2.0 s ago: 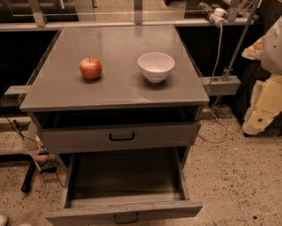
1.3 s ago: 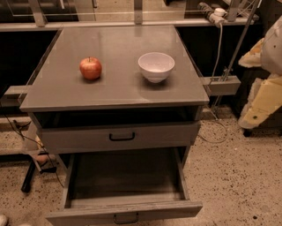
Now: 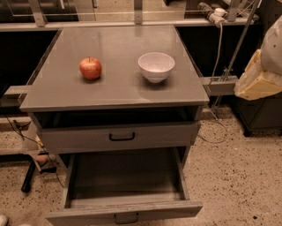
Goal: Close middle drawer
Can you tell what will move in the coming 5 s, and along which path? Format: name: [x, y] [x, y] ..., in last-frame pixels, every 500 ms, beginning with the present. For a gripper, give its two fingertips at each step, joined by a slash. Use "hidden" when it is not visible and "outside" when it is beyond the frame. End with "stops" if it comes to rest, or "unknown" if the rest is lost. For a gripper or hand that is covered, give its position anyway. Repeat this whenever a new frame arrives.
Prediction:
robot gripper: [236, 94]/[235, 90] [233, 127]/[232, 122] [223, 176]/[221, 170] [223, 183]/[221, 177] [209, 195]/[208, 191] [194, 209]/[192, 205] [186, 213]/[185, 209] [182, 218]/[181, 215] [179, 220]/[178, 217] [178, 221]/[177, 218] [178, 222]/[177, 218]

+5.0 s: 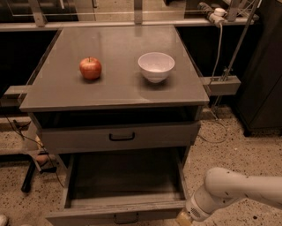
gray drawer with black handle: [125, 185] [125, 185] [125, 185] [125, 185] [125, 185] [125, 173] [125, 166] [125, 165] [125, 163] stops
robot gripper: [178, 222]/[177, 218] [176, 219]/[175, 215] [175, 218]/[175, 215] [174, 220]/[175, 213] [170, 224]/[177, 210] [167, 224]/[182, 202] [165, 224]/[183, 199] [172, 221]/[177, 210] [174, 212]/[173, 208] [169, 200]/[169, 197] [165, 192]/[165, 189]

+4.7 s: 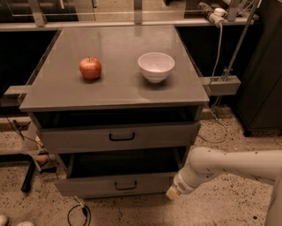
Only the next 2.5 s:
gray drawer with black handle: [125, 162] [125, 162] [125, 161] [125, 160] [125, 160] [124, 153]
robot gripper: [168, 196]/[167, 193] [164, 190]/[163, 187] [160, 184]/[159, 181] [160, 184]/[159, 181] [160, 184]/[159, 181] [153, 194]/[162, 169]

